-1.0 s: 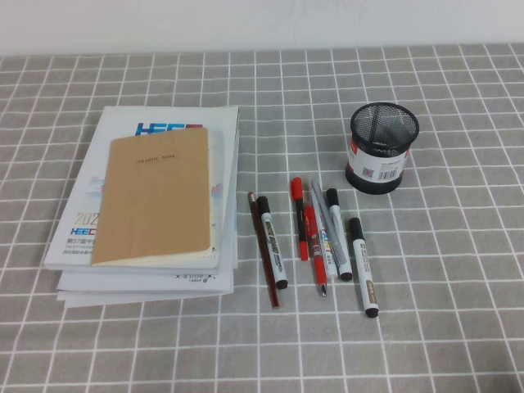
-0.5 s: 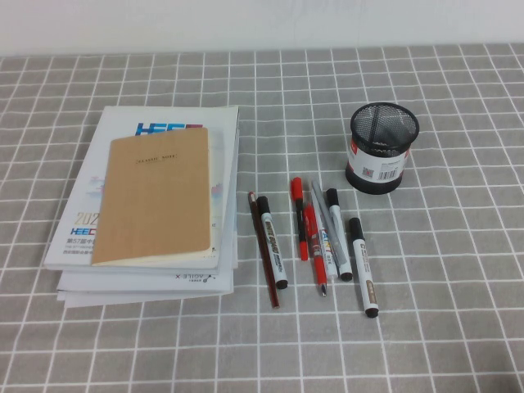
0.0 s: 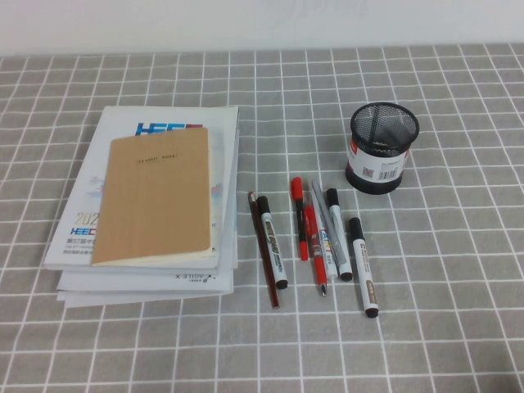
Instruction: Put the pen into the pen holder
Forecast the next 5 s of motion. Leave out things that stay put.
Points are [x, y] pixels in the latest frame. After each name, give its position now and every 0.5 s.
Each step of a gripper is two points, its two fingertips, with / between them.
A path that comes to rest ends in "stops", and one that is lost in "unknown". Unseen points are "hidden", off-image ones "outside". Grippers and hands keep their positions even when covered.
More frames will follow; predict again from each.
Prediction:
white marker with black cap: [363, 267] [363, 267] [363, 267] [363, 267] [363, 267] [363, 267] [363, 267] [363, 267] [371, 265] [360, 153] [386, 66]
robot's right gripper: outside outside outside outside [521, 225]/[521, 225] [385, 231]/[385, 231] [357, 237]/[370, 234] [355, 251]/[374, 247] [364, 257]/[373, 255] [352, 146]/[362, 144] [380, 62]/[390, 59]

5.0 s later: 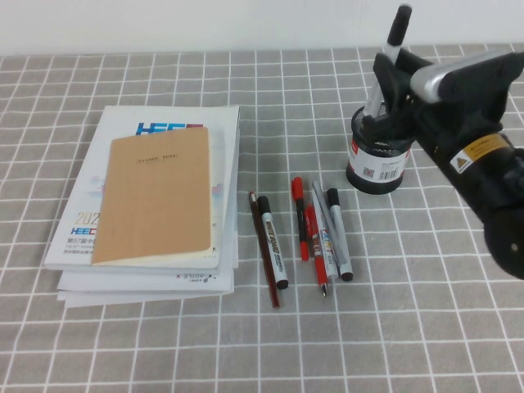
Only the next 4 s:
white marker with black cap: [386, 66] [397, 97] [377, 121] [374, 127] stops
robot's right gripper: [380, 62]/[390, 59] [392, 90]/[405, 87] [418, 52]/[422, 51] [464, 60]/[464, 60] outside outside outside outside outside

